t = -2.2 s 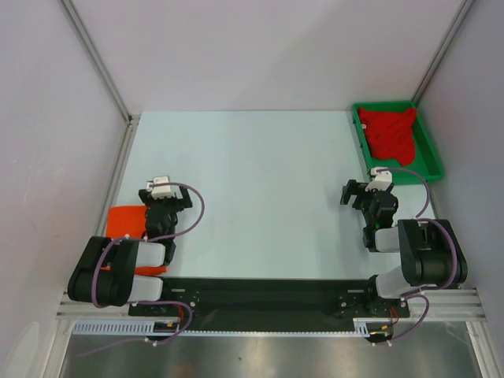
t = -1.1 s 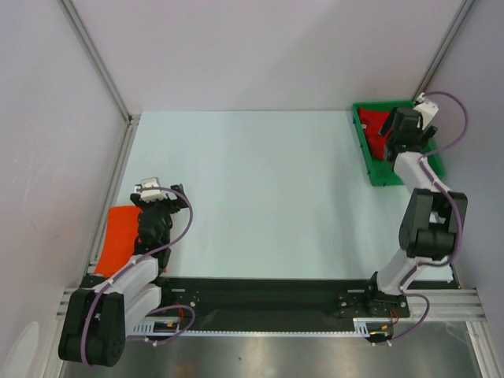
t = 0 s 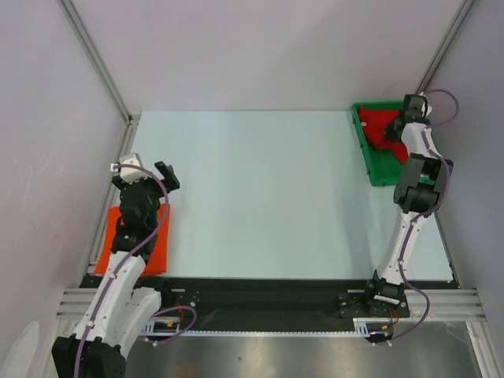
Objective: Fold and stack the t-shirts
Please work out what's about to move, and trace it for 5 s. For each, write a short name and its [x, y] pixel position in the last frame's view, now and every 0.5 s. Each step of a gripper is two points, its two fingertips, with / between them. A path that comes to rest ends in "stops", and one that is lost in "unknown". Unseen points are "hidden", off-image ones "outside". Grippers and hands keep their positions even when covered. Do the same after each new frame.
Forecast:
red t-shirt: [387, 132] [364, 154] [317, 209] [294, 227] [290, 228] [290, 228] [299, 202] [304, 180] [294, 183] [286, 187] [286, 187]
robot's left gripper: [142, 175]/[168, 166] [160, 164]/[184, 153] [158, 171]/[182, 161] [232, 195]/[252, 197] [270, 180]/[288, 183] [286, 189]/[287, 189] [266, 133]/[266, 133] [201, 100]/[201, 100] [203, 84]/[203, 84] [206, 96]/[224, 95] [225, 204]/[245, 204]
robot's right gripper: [389, 136]/[389, 136] [377, 73]/[377, 73] [290, 180]/[292, 180] [316, 191]/[334, 195] [335, 193]/[351, 202] [338, 198]/[343, 200] [348, 160]/[348, 160] [363, 130]/[363, 130] [306, 107]/[306, 107] [325, 111]/[337, 118] [326, 188]/[342, 194]

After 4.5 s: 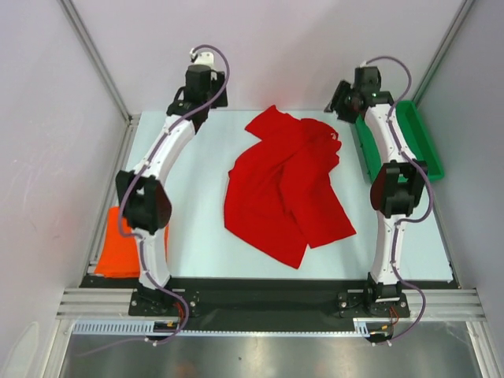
red t-shirt: [286, 187] [286, 187] [281, 184] [270, 177] [268, 176] [268, 176] [268, 175] [268, 175] [268, 175] [275, 153] [300, 184]
robot's left gripper: [206, 96]/[224, 95] [225, 204]/[245, 204] [230, 213]/[230, 213] [188, 157]/[203, 154] [204, 233]/[215, 227] [211, 241]/[219, 235] [214, 233]/[214, 233] [213, 227]/[213, 227] [210, 224]/[210, 224] [199, 158]/[199, 158] [116, 105]/[116, 105]
robot's right gripper: [325, 112]/[337, 118] [326, 188]/[342, 194] [333, 204]/[349, 211] [320, 217]/[336, 222] [289, 225]/[303, 229] [285, 231]/[299, 235] [284, 237]/[292, 240] [285, 244]/[290, 248] [286, 245]/[286, 245] [348, 130]/[348, 130] [449, 62]/[449, 62]

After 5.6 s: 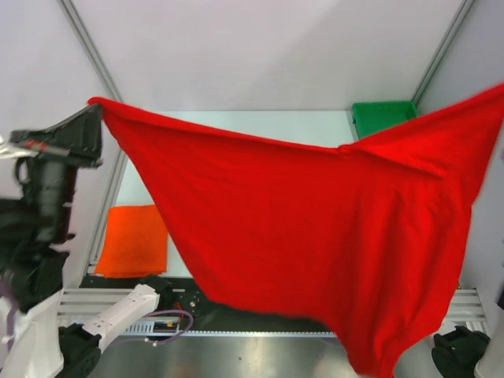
red t-shirt: [331, 224] [293, 220] [268, 215] [268, 186] [263, 189] [259, 192] [255, 195] [256, 194] [257, 194] [256, 197] [254, 203]
robot's left gripper: [100, 99]/[100, 99] [184, 121]/[184, 121] [198, 133]/[198, 133] [187, 95]/[187, 95] [124, 33]/[124, 33] outside [168, 70]/[168, 70] [200, 125]/[200, 125] [197, 109]/[197, 109] [200, 122]/[200, 122] [186, 127]/[186, 127]
robot's right gripper: outside [361, 98]/[361, 98] [335, 113]/[335, 113] [357, 75]/[357, 75] [443, 15]/[443, 15] outside [389, 75]/[389, 75] [347, 131]/[347, 131] [345, 117]/[345, 117] [337, 132]/[337, 132] [331, 150]/[331, 150]

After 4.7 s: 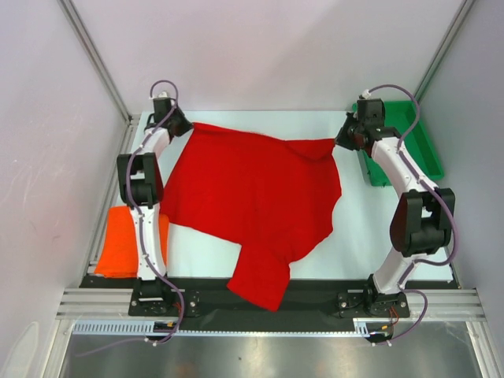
red t-shirt: [255, 200] [253, 205] [251, 208] [250, 210] stops
robot's left gripper: [192, 126]/[192, 126] [187, 131]/[187, 131] [186, 145]/[186, 145] [174, 143]/[174, 143] [175, 148]/[175, 148] [176, 154]/[176, 154] [176, 160]/[176, 160] [160, 161]/[169, 157] [191, 151]/[198, 148] [203, 160]/[209, 157] [259, 194]/[266, 193]
robot's right gripper: [335, 142]/[335, 142] [326, 157]/[326, 157] [322, 172]/[322, 172] [324, 181]/[324, 181] [323, 191]/[323, 191] [325, 194]/[325, 194] [324, 199]/[324, 199] [322, 208]/[339, 215] [323, 170]/[337, 177] [325, 174]/[331, 177] [330, 177]/[335, 179]

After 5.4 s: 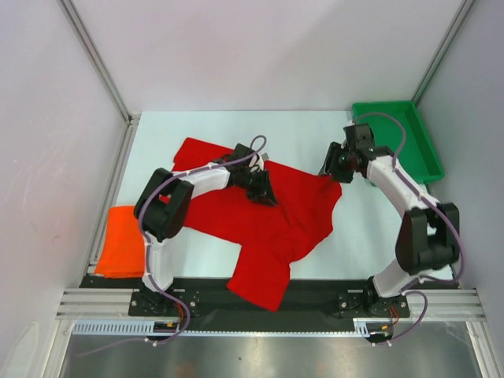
robot's left gripper: [274, 205]/[277, 204] [272, 212]/[276, 210] [272, 208]/[276, 207] [276, 206]/[282, 204] [281, 202]/[288, 198] [291, 199]/[296, 195] [293, 197]/[293, 197] [287, 201]/[287, 201] stops
robot's right gripper: [320, 175]/[331, 179] [292, 223]/[306, 224] [308, 210]/[311, 210] [316, 187]/[326, 189] [317, 182]/[328, 186] [316, 189]/[326, 194] [320, 188]/[330, 194] [318, 186]/[327, 193] [318, 188]/[327, 194] [318, 188]/[327, 193] [320, 191]/[321, 192]

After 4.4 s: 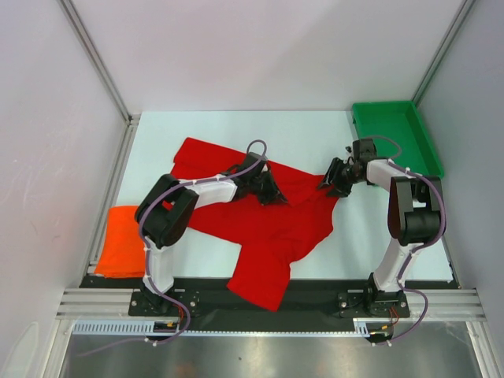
robot's left gripper: [287, 201]/[287, 201] [287, 202]/[287, 202] [282, 204]/[282, 204] [275, 205]/[275, 205] [271, 206]/[277, 204] [274, 205]/[282, 203] [277, 206]/[285, 203] [282, 212]/[282, 212] [271, 213]/[271, 213] [265, 214]/[265, 214] [261, 213]/[261, 213]
robot's right gripper: [318, 188]/[326, 194] [318, 190]/[325, 194] [320, 192]/[320, 192] [312, 220]/[312, 220] [310, 217]/[310, 217] [312, 216]/[312, 216] [312, 216]/[312, 216] [312, 218]/[312, 218] [310, 227]/[310, 227] [298, 233]/[298, 233] [291, 237]/[291, 237]

